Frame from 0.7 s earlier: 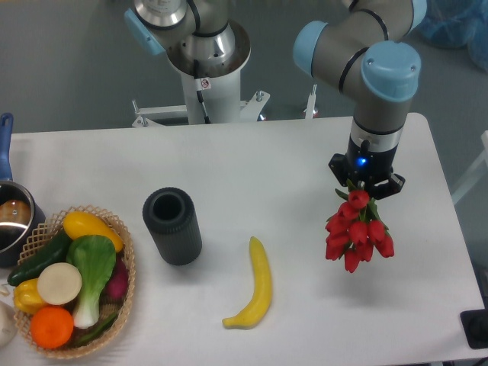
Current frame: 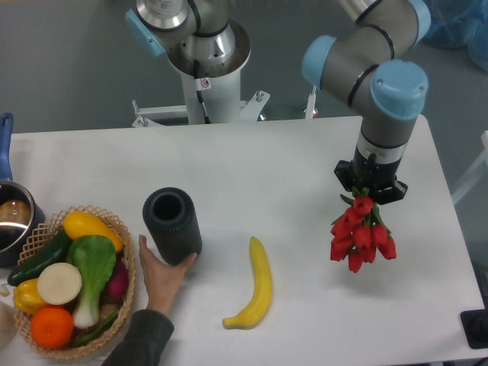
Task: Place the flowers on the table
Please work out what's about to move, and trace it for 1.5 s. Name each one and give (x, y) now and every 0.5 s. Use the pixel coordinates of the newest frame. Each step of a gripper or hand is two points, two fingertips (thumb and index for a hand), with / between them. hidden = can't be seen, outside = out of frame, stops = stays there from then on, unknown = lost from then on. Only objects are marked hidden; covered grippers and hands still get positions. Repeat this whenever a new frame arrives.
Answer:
red tulip bouquet: (363, 229) (348, 233) (337, 241) (337, 241)
dark ribbed cylindrical vase: (172, 226) (170, 245) (161, 283) (161, 283)
human hand: (195, 255)/(142, 236) (193, 273)/(146, 255) (184, 316)/(135, 296) outside
gripper: (363, 204)/(363, 204) (350, 207)/(346, 205) (366, 218)/(326, 203) (385, 203)/(343, 191)

